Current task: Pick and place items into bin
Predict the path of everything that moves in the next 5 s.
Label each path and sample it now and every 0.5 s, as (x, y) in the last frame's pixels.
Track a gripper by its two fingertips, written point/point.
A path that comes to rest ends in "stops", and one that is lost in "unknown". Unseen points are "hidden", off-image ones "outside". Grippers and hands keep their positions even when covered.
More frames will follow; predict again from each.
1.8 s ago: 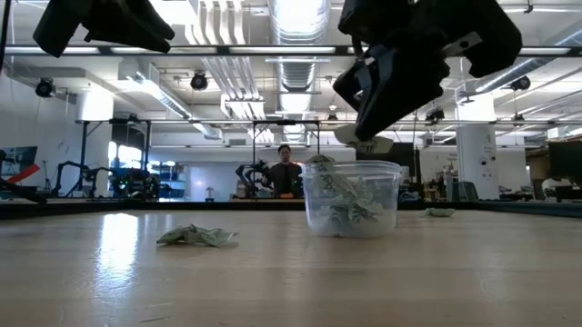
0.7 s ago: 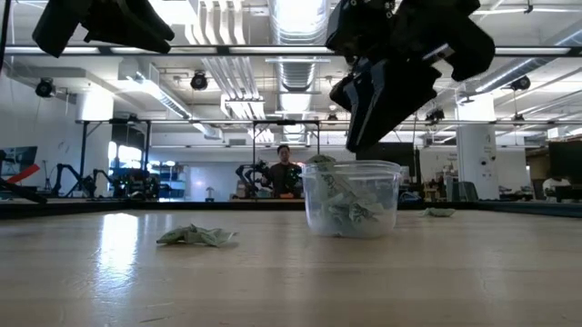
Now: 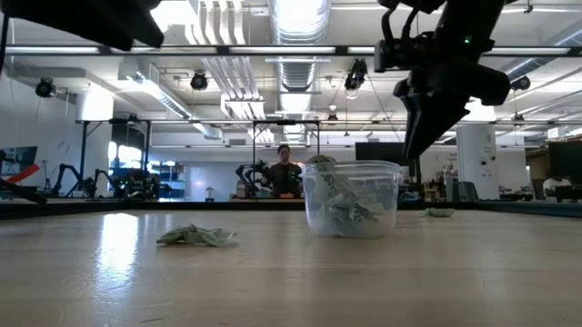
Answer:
crumpled banknote: (196, 236) (196, 236) (196, 236) (196, 236) (200, 232) (205, 228) (205, 208) (167, 150) (55, 89) hidden hidden
robot's left gripper: (163, 45)/(143, 48) (204, 93)/(193, 91) (209, 169)/(196, 170) (204, 203)/(188, 206) (209, 217)/(194, 221) (212, 241)/(197, 247) (206, 238)/(204, 239) (176, 160)/(175, 160) (52, 107)/(50, 107) outside outside
robot's right gripper: (411, 156)/(409, 155) (426, 151)/(425, 149) stops

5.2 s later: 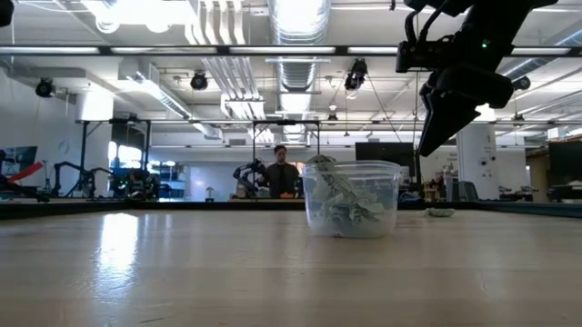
crumpled banknote: (438, 213) (438, 213) (438, 213) (438, 213) (438, 213) (438, 213) (438, 213) (438, 213) (437, 213) (438, 211) (420, 188)
robot's left gripper: outside outside outside (59, 32)/(20, 26) (175, 8)/(171, 17) (180, 13)/(177, 23) (180, 13)/(178, 23) (180, 13)/(178, 23) (179, 17)/(176, 28) (178, 23)/(174, 33) (178, 22)/(174, 33)
robot's right gripper: (423, 154)/(422, 153) (423, 153)/(422, 152) (422, 153)/(421, 152) (427, 158)/(426, 157) (432, 177)/(432, 175) (425, 193)/(428, 188) (431, 206)/(436, 202) (430, 211)/(435, 207) (434, 221)/(439, 218) (436, 217)/(436, 216) (415, 199)/(415, 199)

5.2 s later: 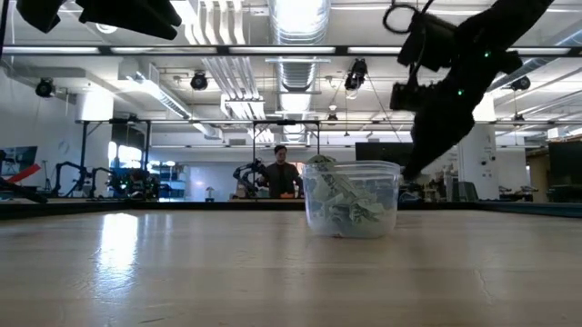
crumpled banknote: (411, 177) (385, 129) (366, 135) (356, 151) (355, 155) (356, 153) (357, 151) (362, 154) (367, 160) stops
robot's right gripper: (406, 180)/(406, 180) (378, 127)/(378, 127) (357, 129)/(357, 129) (345, 174)/(345, 174) (344, 154)/(344, 155) (356, 146)/(356, 146) (359, 140)/(351, 144) (396, 83)/(376, 96) (342, 119)/(337, 120) (346, 153)/(345, 151) (341, 172)/(341, 170)

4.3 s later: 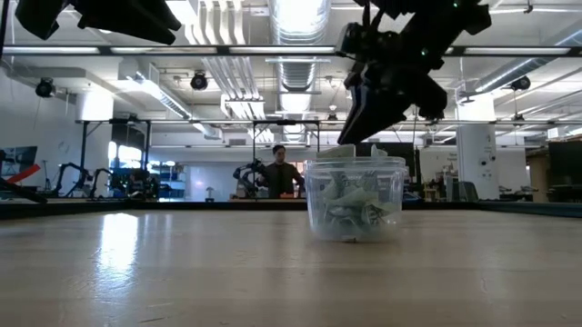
crumpled banknote: hidden hidden hidden hidden hidden hidden hidden hidden hidden (362, 108) (351, 144)
robot's right gripper: (344, 145)/(342, 144) (351, 165)/(351, 163) (344, 178)/(344, 178) (354, 189)/(355, 190) (352, 189)/(351, 189) (350, 189)/(349, 188) (344, 202)/(343, 201) (352, 214)/(352, 213) (354, 181)/(354, 181) (361, 112)/(361, 112) (355, 142)/(355, 142)

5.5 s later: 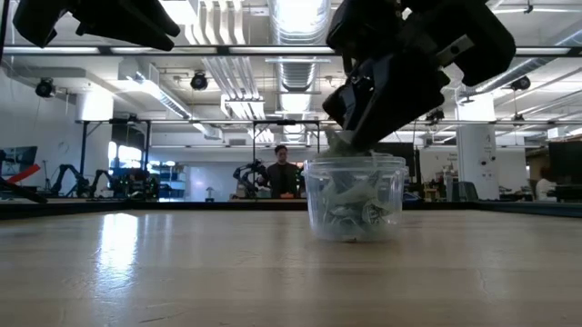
crumpled banknote: (349, 148) (351, 162) stops
robot's left gripper: (175, 33)/(172, 45) (175, 35)/(171, 47) (217, 98)/(214, 106) (224, 109)/(221, 114) (209, 97)/(209, 104) (201, 75)/(201, 82) (202, 79)/(203, 84) (212, 101)/(213, 105) (211, 130)/(215, 132) (203, 133)/(205, 134) (211, 126)/(212, 126)
robot's right gripper: (355, 148)/(344, 153) (382, 78)/(355, 92) (372, 78)/(363, 79) (376, 109)/(375, 105) (343, 152)/(343, 151) (329, 182)/(329, 182) (338, 206)/(338, 206) (344, 216)/(344, 216) (335, 207)/(335, 207) (350, 142)/(350, 142) (365, 110)/(365, 110)

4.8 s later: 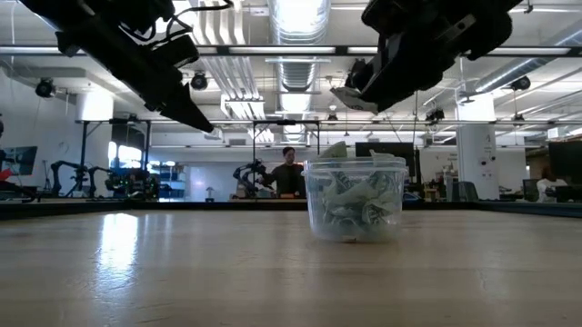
crumpled banknote: (356, 101) (358, 140) (366, 158) (371, 160) stops
robot's left gripper: (206, 130)/(208, 131) (211, 125)/(213, 125) (211, 125)/(213, 125) (227, 125)/(225, 121) (277, 155)/(274, 155) (314, 181)/(310, 187) (318, 199)/(311, 209) (317, 203)/(310, 214) (318, 217)/(312, 226) (323, 217)/(322, 220) (306, 195)/(306, 195)
robot's right gripper: (361, 105)/(360, 105) (365, 143)/(365, 143) (372, 164)/(372, 164) (379, 127)/(363, 138) (409, 88)/(396, 95) (423, 86)/(409, 93) (428, 88)/(414, 95) (426, 87)/(413, 93) (422, 82)/(410, 89) (421, 83)/(411, 88) (432, 98)/(423, 102)

